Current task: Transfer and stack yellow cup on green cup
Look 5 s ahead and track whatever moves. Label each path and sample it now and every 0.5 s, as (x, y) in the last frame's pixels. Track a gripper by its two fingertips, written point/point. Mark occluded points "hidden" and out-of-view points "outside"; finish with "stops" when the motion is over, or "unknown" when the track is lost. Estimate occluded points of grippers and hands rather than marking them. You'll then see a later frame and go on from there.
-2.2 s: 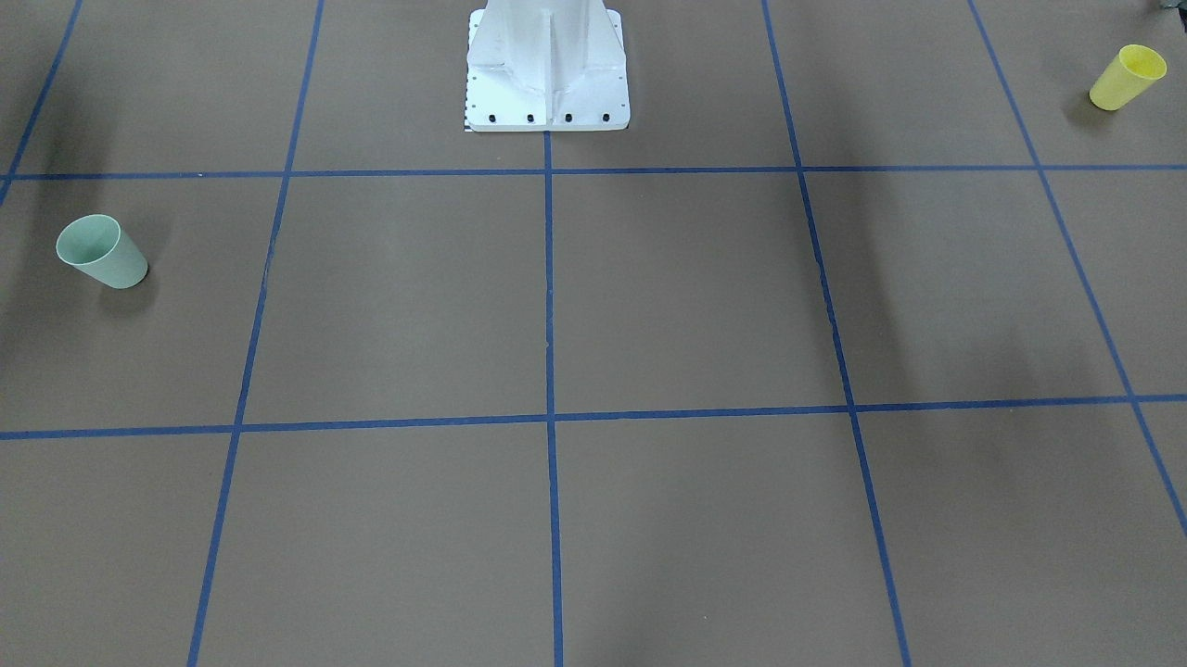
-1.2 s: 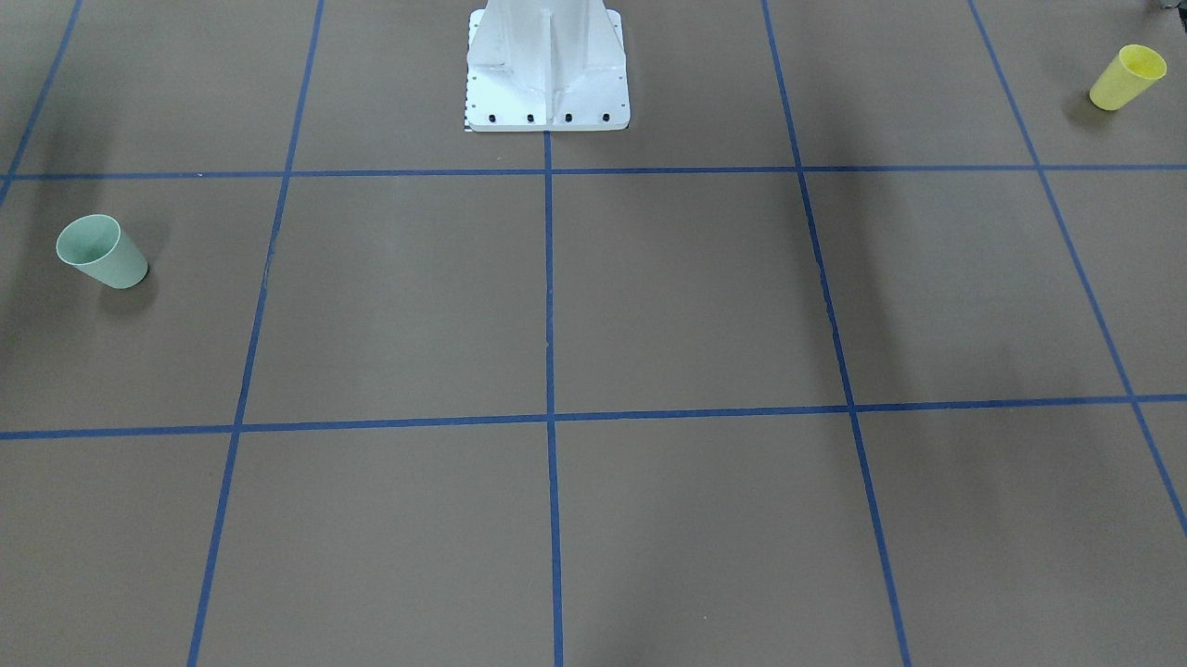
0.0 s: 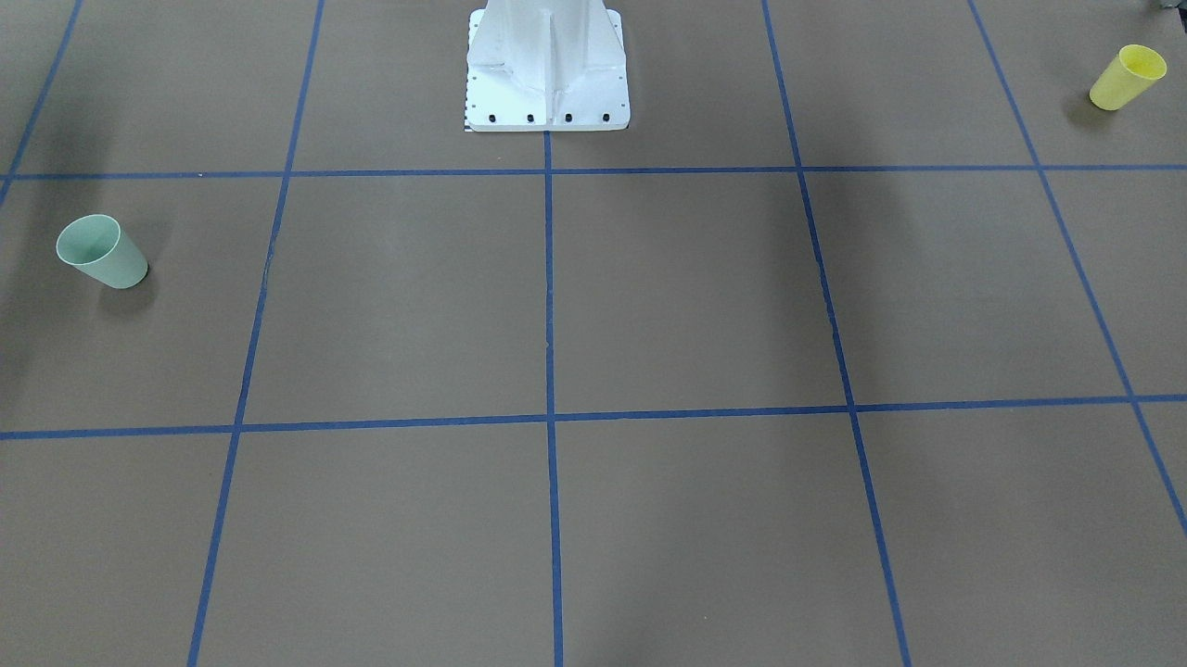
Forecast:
robot's left gripper: outside outside outside outside outside outside outside (1150, 38)/outside (1129, 58)/(1170, 96) (1104, 57)/(1146, 90) (1106, 59)/(1148, 89)

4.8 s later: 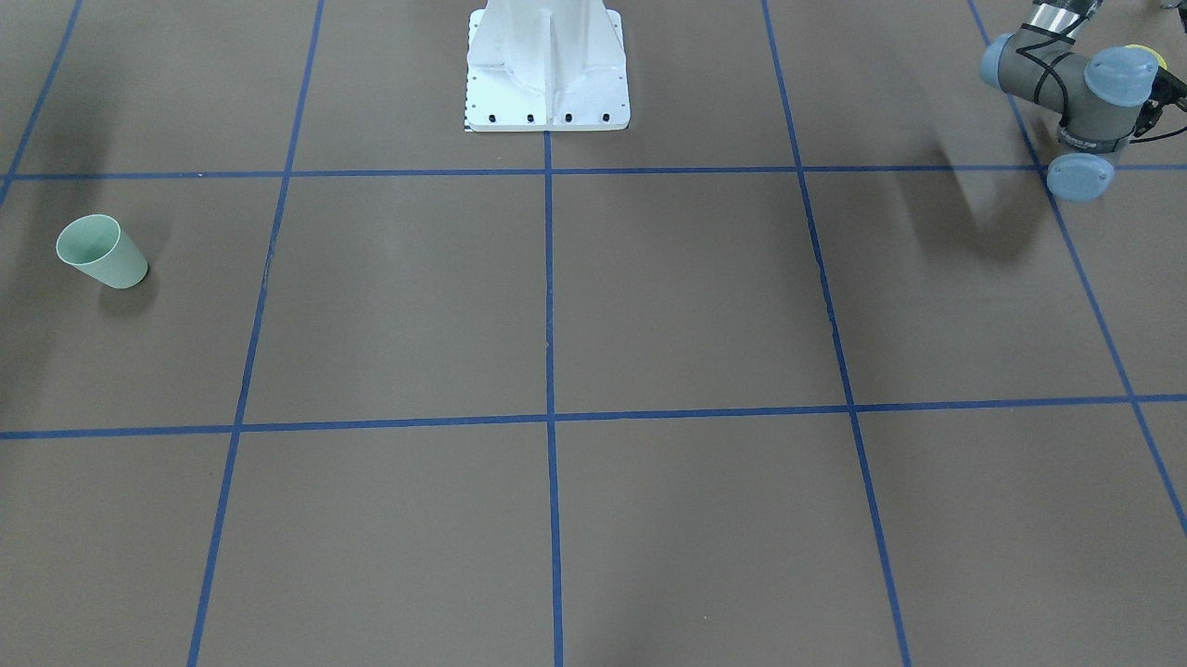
yellow cup: (1126, 78) (1126, 78) (1126, 78) hidden hidden hidden hidden hidden hidden hidden (1126, 439)
robot's left gripper: (1103, 58)/(1145, 89) (1111, 57)/(1154, 86) (1114, 54)/(1159, 80) (1117, 57)/(1157, 78) (1132, 57)/(1163, 81) outside outside outside outside outside (1119, 466)/(1053, 473)

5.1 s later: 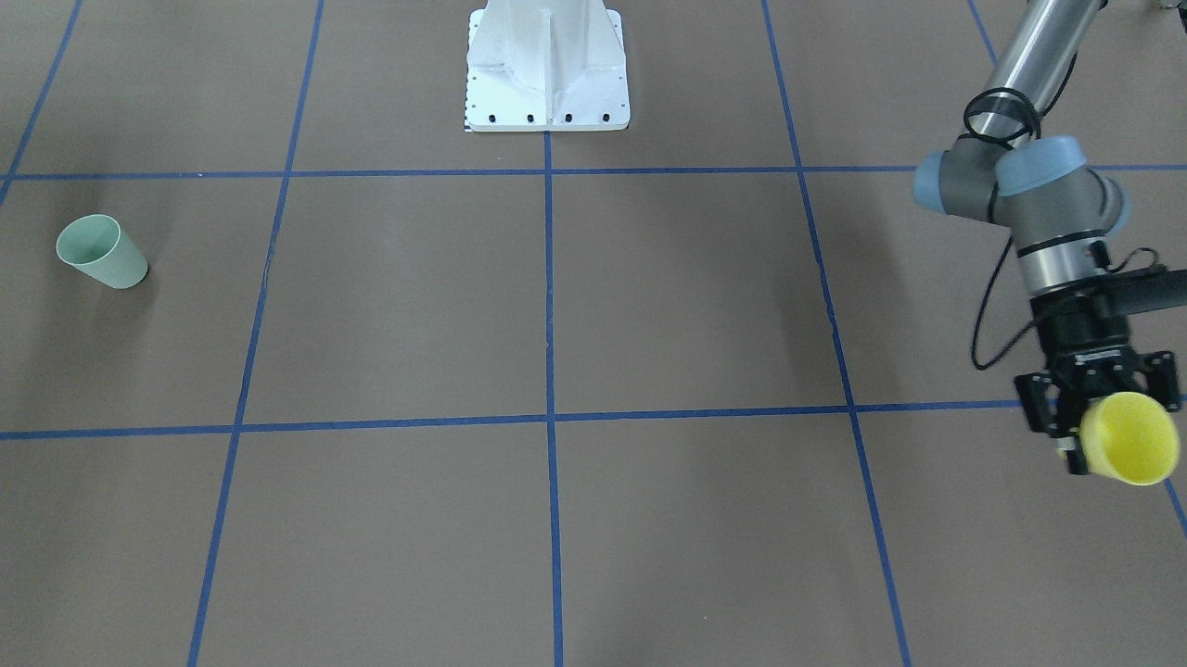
yellow cup: (1126, 439) (892, 333) (673, 232) (666, 215) (659, 198) (653, 181) (648, 166) stops
robot's left gripper: (1026, 464)/(960, 463) (756, 362)/(699, 329) (668, 274)/(636, 231) (646, 225)/(627, 179) (644, 226)/(627, 180) (641, 216)/(624, 170) (635, 205)/(618, 159) (636, 205)/(621, 160) (631, 199)/(617, 154) stops
robot's right gripper: outside (8, 258)/outside (126, 264)/(47, 311) (345, 228)/(278, 269) (538, 175)/(467, 205) (601, 143)/(531, 170) (622, 120)/(551, 152) (625, 125)/(555, 155) (624, 141)/(555, 168) (636, 154)/(570, 177) (642, 160)/(588, 179)

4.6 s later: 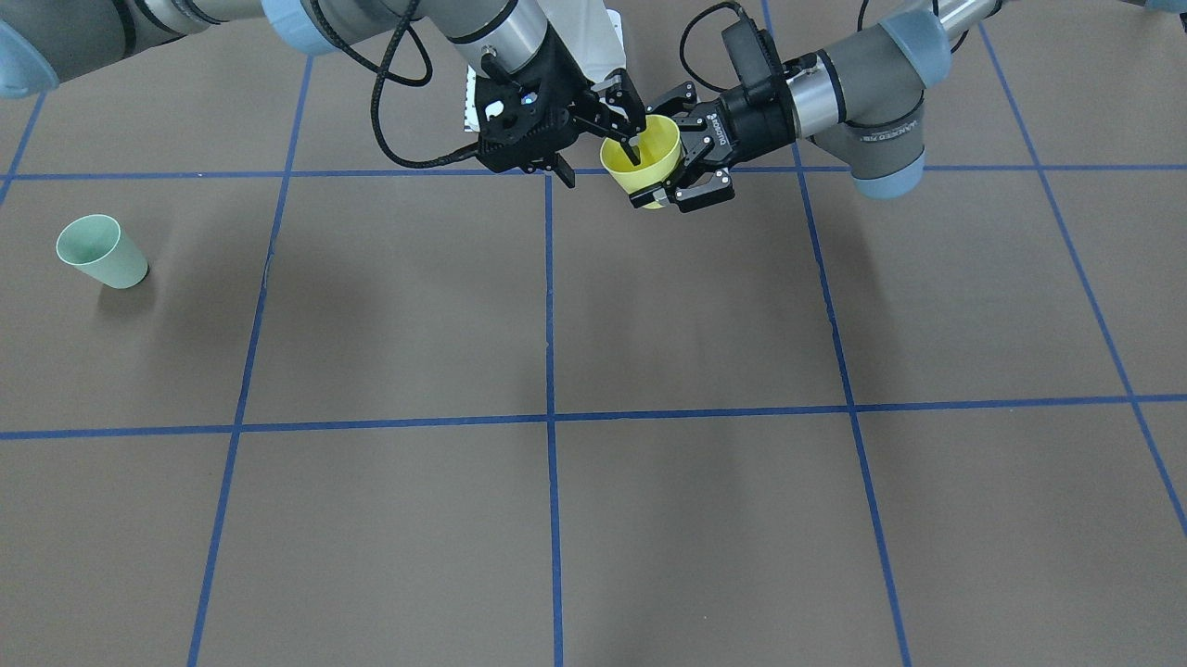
yellow cup: (642, 159) (642, 163) (642, 166) (620, 178) (527, 220) (435, 262) (332, 300) (188, 316) (105, 299) (72, 272) (60, 239)
robot's left gripper: (628, 197)/(613, 152) (626, 196)/(612, 151) (629, 198)/(613, 147) (639, 206)/(619, 145) (647, 223)/(622, 162) (681, 256)/(645, 199) (821, 344)/(762, 299) (957, 398)/(883, 366) (1108, 386)/(1023, 359) outside/(1157, 308) outside
robot's right gripper: (637, 156)/(573, 179) (642, 160)/(590, 179) (620, 173)/(616, 174) (611, 179)/(608, 180) (553, 204)/(550, 205) (429, 265)/(426, 266) (282, 300)/(279, 300) (154, 314)/(151, 314) (57, 303)/(53, 303) (25, 265)/(22, 266) (14, 228)/(11, 229)

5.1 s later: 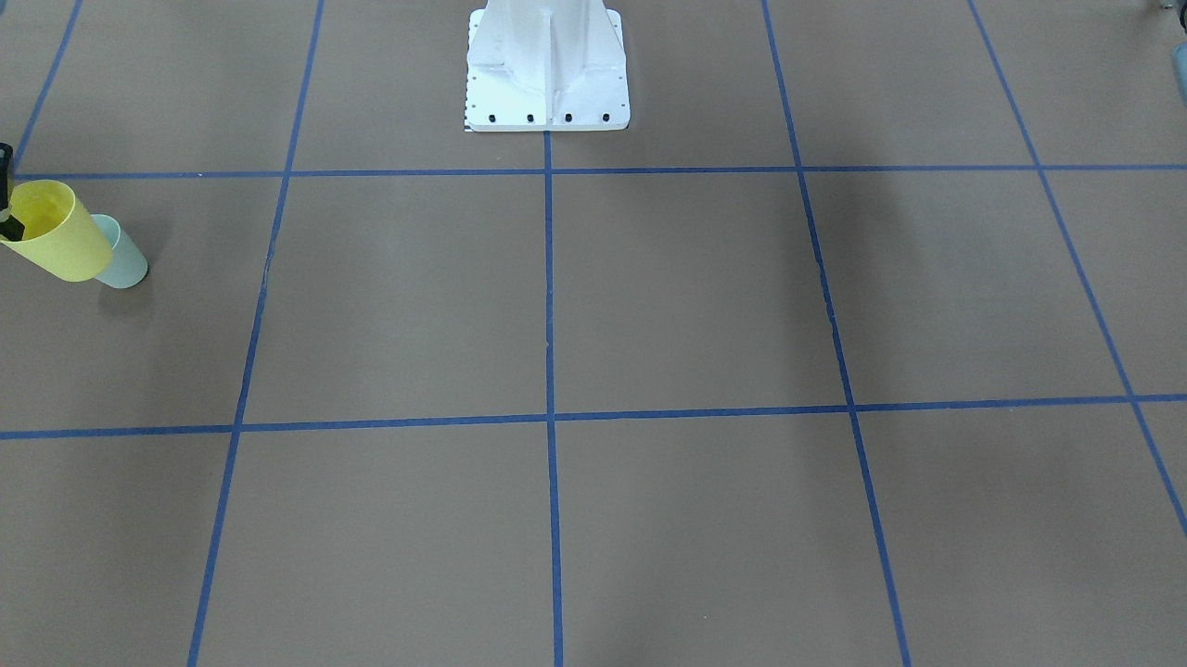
yellow cup: (57, 232) (45, 210) (48, 205) (57, 211) (64, 219) (83, 233) (93, 241) stops
robot's right gripper: (12, 219)/(9, 220) (5, 199)/(3, 200) (13, 208)/(10, 208) (28, 211)/(26, 212) (26, 218)/(24, 219) (35, 224)/(26, 226) (39, 225)/outside outside outside stops

